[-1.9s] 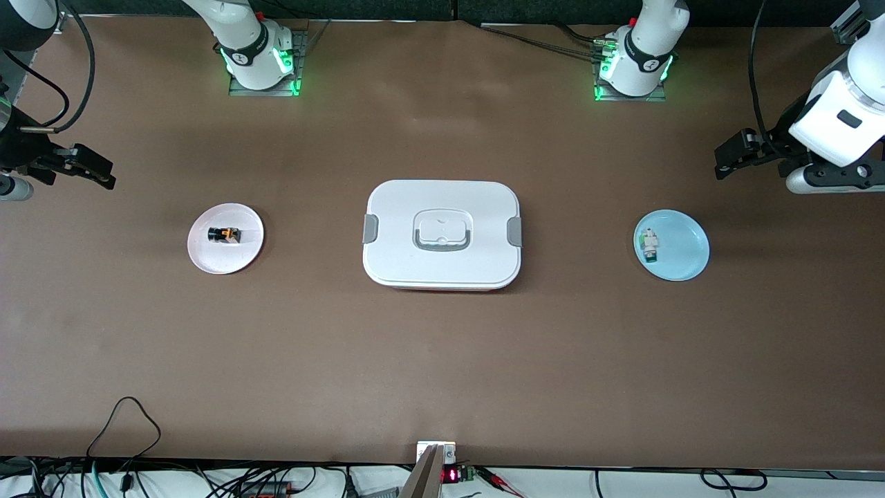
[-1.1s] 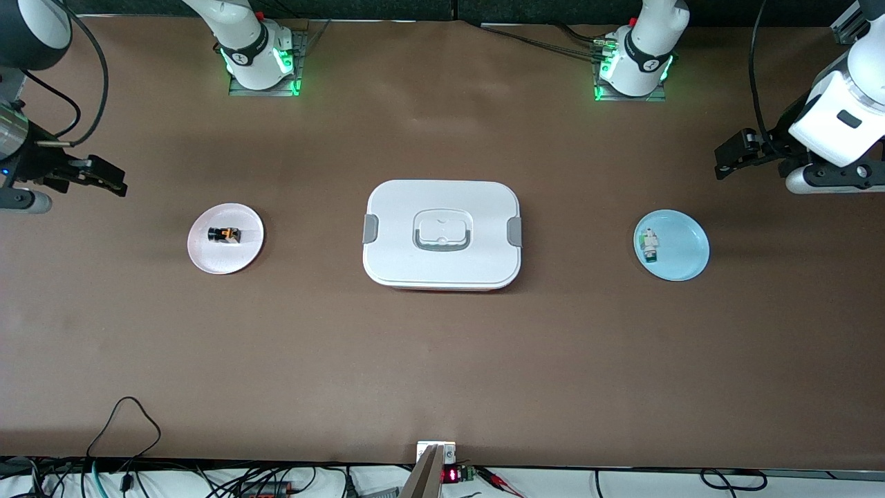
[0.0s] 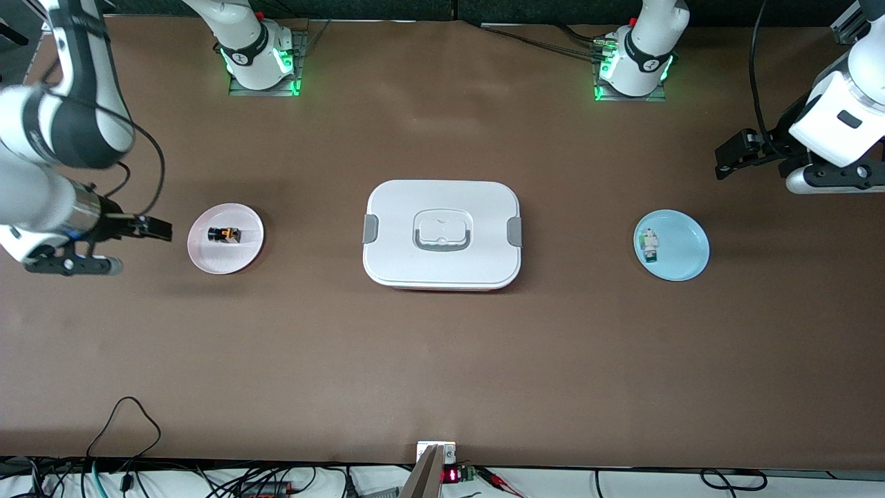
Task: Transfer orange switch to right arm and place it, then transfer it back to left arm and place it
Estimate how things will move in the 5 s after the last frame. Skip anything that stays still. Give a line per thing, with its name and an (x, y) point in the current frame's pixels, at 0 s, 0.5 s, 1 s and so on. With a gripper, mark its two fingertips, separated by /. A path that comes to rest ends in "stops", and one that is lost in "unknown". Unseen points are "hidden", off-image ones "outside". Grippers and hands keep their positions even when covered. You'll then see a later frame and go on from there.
robot's right gripper: (122, 235)/(168, 237) (160, 262)/(200, 264) (181, 256)/(218, 259) (192, 241)/(229, 242) (196, 241)/(233, 242) (199, 242)/(236, 242) (200, 235)/(237, 235) (193, 236)/(230, 236) (199, 237)/(236, 237) (204, 235)/(240, 234) (205, 231)/(241, 230)

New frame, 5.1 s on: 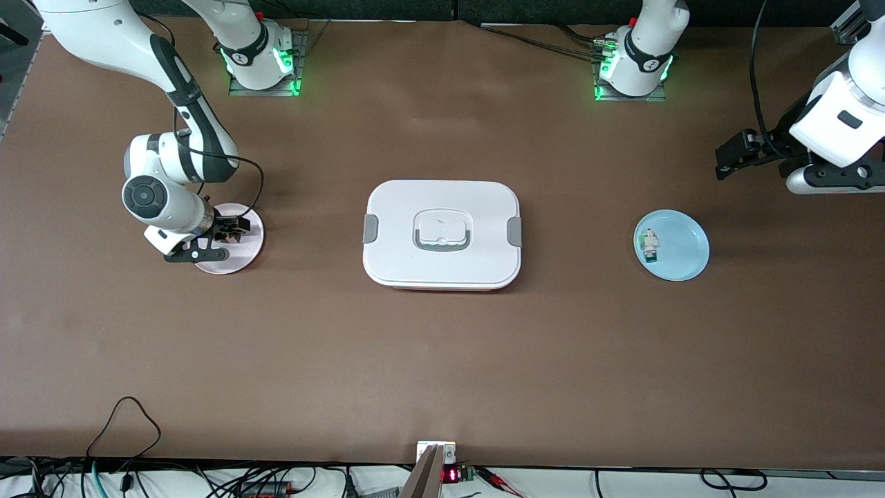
orange and black switch: (224, 235) (224, 235) (225, 235) (225, 237) (231, 243) (244, 251) (258, 254) (280, 252) (286, 260) (311, 247) (336, 233)
robot's left gripper: (719, 174)/(777, 173) (719, 174)/(777, 173) (719, 174)/(777, 173) (719, 174)/(777, 173) (719, 174)/(777, 173) (719, 174)/(777, 173) (719, 174)/(777, 173) (709, 172)/(765, 172) (679, 162)/(722, 165) (656, 151)/(676, 156) (634, 167)/(639, 166)
robot's right gripper: (205, 231)/(241, 230) (203, 233)/(239, 233) (210, 234)/(237, 233) (210, 240)/(238, 238) (207, 251)/(238, 247) (221, 259)/(255, 251) (239, 265)/(276, 250) (265, 271)/(294, 245) (280, 281)/(302, 249) (316, 264)/(330, 229) (338, 251)/(349, 212)

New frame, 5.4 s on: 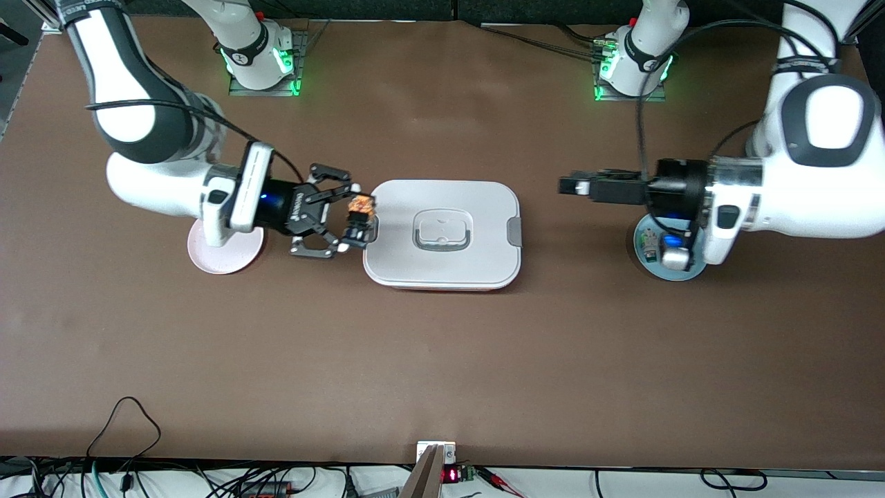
orange and black switch: (358, 221) (415, 197) (446, 192) (463, 192) (464, 194) (461, 196) (460, 198) (460, 198) (460, 196) (466, 203) (512, 195)
robot's left gripper: (561, 183)/(571, 177) (488, 206)/(497, 199) (471, 194)/(482, 201) (454, 179)/(467, 195) (474, 184)/(483, 199) (459, 175)/(468, 189) (455, 182)/(462, 192) (455, 185)/(460, 192) (454, 185)/(459, 191) (457, 191)/(462, 197) (502, 174)/(509, 183)
robot's right gripper: (367, 244)/(375, 203) (431, 212)/(436, 170) (455, 216)/(462, 175) (473, 214)/(480, 172) (472, 215)/(479, 174) (469, 220)/(477, 179) (468, 221)/(477, 180) (467, 221)/(477, 180) (461, 228)/(474, 173) (448, 238)/(463, 183) (373, 285)/(394, 236)

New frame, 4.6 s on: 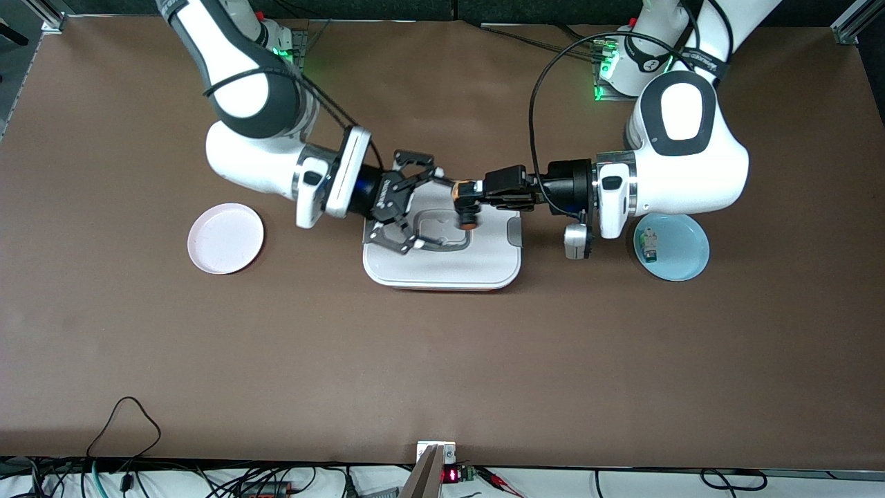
orange and black switch: (467, 205) (526, 191) (595, 200) (626, 209) hidden hidden hidden (690, 246) stops
robot's left gripper: (459, 191)/(464, 197) (519, 174)/(526, 183) (593, 182)/(600, 194) (653, 200)/(660, 214) (673, 224)/(677, 239) (692, 234)/(693, 248) (690, 236)/(691, 250) (704, 242)/(705, 255) (695, 241)/(696, 254) (698, 232)/(701, 266) (711, 232)/(724, 270)
robot's right gripper: (441, 243)/(457, 189) (362, 289)/(384, 242) (339, 292)/(361, 250) (313, 290)/(340, 256) (297, 270)/(328, 249) (236, 245)/(274, 233) (139, 217)/(188, 210) (42, 217)/(101, 220) (30, 209)/(82, 216) (39, 193)/(91, 199) (35, 188)/(88, 194)

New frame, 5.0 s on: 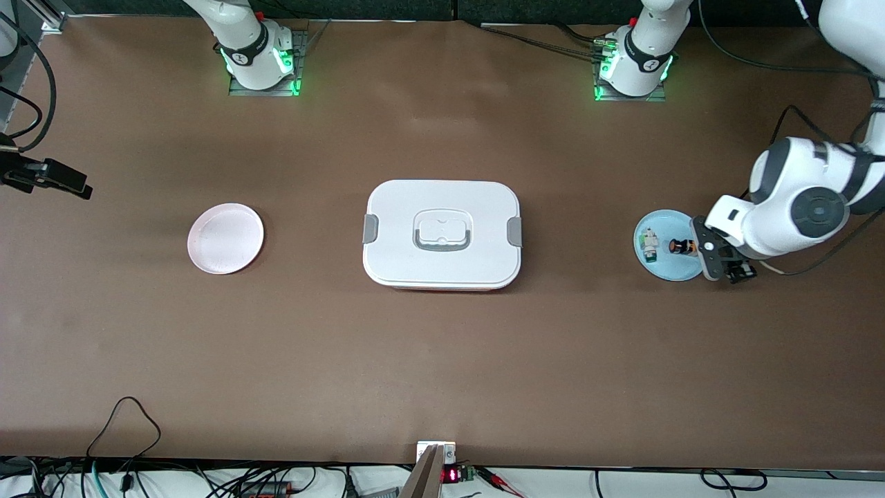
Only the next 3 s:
robot's left gripper: (711, 232)/(724, 270) (707, 222)/(737, 258) (703, 212)/(750, 240) (708, 174)/(763, 194) (721, 154)/(778, 162) (729, 150)/(785, 152) (739, 155)/(795, 156)
robot's right gripper: (35, 188)/(88, 194) (35, 189)/(88, 195) (43, 188)/(97, 192) (59, 190)/(113, 192) (68, 191)/(122, 192) (59, 188)/(113, 190) (55, 185)/(110, 187)

